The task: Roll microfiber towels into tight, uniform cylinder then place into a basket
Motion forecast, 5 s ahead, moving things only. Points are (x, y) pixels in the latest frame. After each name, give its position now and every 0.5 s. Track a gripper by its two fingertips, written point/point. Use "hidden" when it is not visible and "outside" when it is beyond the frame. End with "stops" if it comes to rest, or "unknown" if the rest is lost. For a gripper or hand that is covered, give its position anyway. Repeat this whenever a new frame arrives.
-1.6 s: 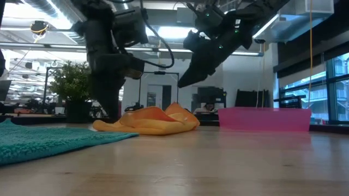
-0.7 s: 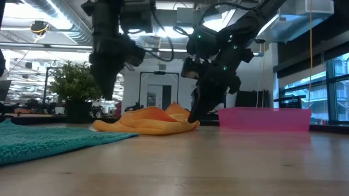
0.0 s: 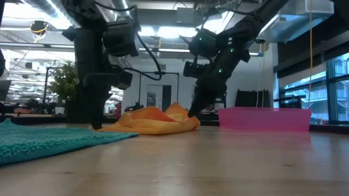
robot's left gripper: (98, 129)/(98, 130) (112, 127)/(112, 127) (118, 116)/(119, 116) (124, 109)/(126, 109) (130, 108)/(131, 107) (128, 110)/(133, 108) (132, 115)/(137, 112) (130, 116)/(135, 114) (128, 126)/(132, 124) (140, 113)/(140, 113) (137, 97)/(137, 96)
robot's right gripper: (189, 117)/(189, 117) (192, 128)/(191, 128) (195, 124)/(192, 124) (195, 104)/(193, 106) (193, 77)/(191, 80) (192, 70)/(191, 73) (192, 70)/(191, 73) (192, 70)/(191, 73) (192, 70)/(191, 73) (192, 70)/(191, 73) (197, 76)/(196, 79)

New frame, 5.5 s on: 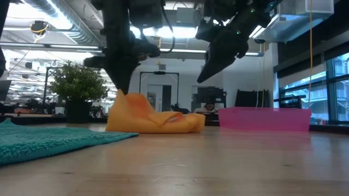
robot's left gripper: (123, 95)/(123, 95) (118, 94)/(118, 94) (115, 94)/(118, 94) (115, 85)/(121, 85) (110, 63)/(116, 61) stops
robot's right gripper: (200, 81)/(199, 82) (200, 77)/(196, 78) (200, 76)/(196, 78) (183, 80)/(180, 81) (170, 107)/(166, 105) (166, 118)/(162, 113) (158, 108)/(156, 104) (157, 107)/(154, 103) (153, 108)/(150, 104) (149, 111)/(147, 106) (151, 108)/(151, 107)

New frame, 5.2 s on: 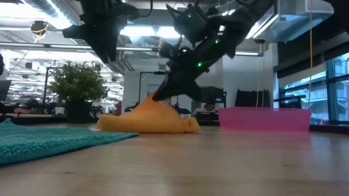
orange microfiber towel: (151, 119) (156, 120) (160, 120) (162, 121) (162, 123) (161, 124) (161, 124) (161, 125) (160, 125) stops
robot's left gripper: (107, 63)/(113, 62) (106, 63)/(111, 62) (106, 63)/(111, 62) (106, 63)/(111, 62) (106, 63)/(111, 62) (106, 63)/(111, 62) (104, 64)/(109, 62) (103, 64)/(108, 62) (103, 64)/(108, 62) (100, 64)/(105, 62) (111, 76)/(115, 75)
robot's right gripper: (154, 99)/(154, 99) (165, 100)/(165, 100) (171, 103)/(171, 102) (175, 104)/(177, 100) (178, 105)/(180, 102) (180, 123)/(182, 123) (172, 112)/(175, 117) (182, 120)/(187, 121) (186, 123)/(191, 128) (184, 110)/(189, 115) (190, 110)/(195, 112)

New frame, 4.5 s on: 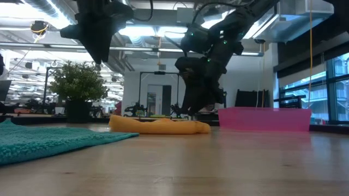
robot's left gripper: (100, 64)/(105, 62) (111, 76)/(115, 75) (119, 92)/(122, 90) (119, 94)/(119, 92) (122, 94)/(121, 92) (118, 101)/(115, 99) (124, 104)/(122, 104) (125, 104)/(123, 103) (125, 104)/(123, 103) (125, 104)/(123, 103) (127, 104)/(126, 102)
robot's right gripper: (184, 110)/(189, 115) (190, 110)/(195, 112) (187, 100)/(185, 105) (197, 110)/(190, 111) (195, 112)/(185, 109) (192, 121)/(184, 118) (196, 133)/(189, 127) (195, 134)/(190, 130) (190, 131)/(190, 130) stops

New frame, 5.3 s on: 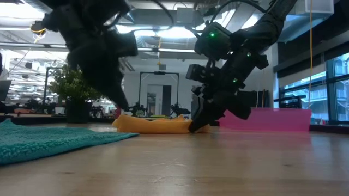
orange microfiber towel: (160, 125) (161, 125) (161, 126) (164, 123) (167, 116) (168, 112) (171, 108) (166, 114) (165, 112) (158, 108) (161, 117)
robot's left gripper: (128, 110)/(126, 109) (131, 122)/(129, 125) (124, 133)/(121, 137) (118, 134)/(118, 134) (123, 119)/(123, 119) (127, 106)/(127, 106) (123, 101)/(123, 101) (117, 105)/(117, 105) (120, 98)/(120, 98) (110, 97)/(110, 97) (114, 110)/(114, 110)
robot's right gripper: (190, 130)/(190, 130) (190, 130)/(190, 130) (191, 131)/(191, 131) (196, 125)/(196, 125) (201, 106)/(201, 106) (201, 101)/(201, 101) (207, 93)/(207, 93) (201, 106)/(201, 106) (204, 103)/(204, 103) (191, 86)/(192, 86) (192, 104)/(193, 104)

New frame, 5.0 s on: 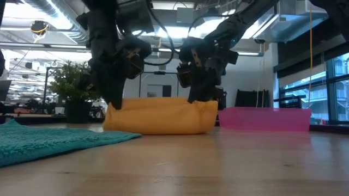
orange microfiber towel: (161, 117) (166, 122) (165, 125) (164, 124) (164, 124) (164, 124) (164, 124) (164, 124) (165, 125) (170, 119) (173, 116)
robot's left gripper: (114, 110)/(114, 110) (119, 121)/(119, 121) (120, 126)/(121, 126) (119, 126)/(126, 123) (118, 107)/(124, 104) (130, 84)/(132, 81) (132, 86)/(132, 83) stops
robot's right gripper: (192, 104)/(193, 104) (197, 118)/(198, 119) (196, 126)/(197, 128) (186, 116)/(192, 125) (188, 94)/(192, 102) (211, 90)/(201, 96) (200, 87)/(189, 92) (196, 117)/(183, 115) (190, 137)/(183, 132) (194, 132)/(193, 132) (193, 102)/(192, 103)

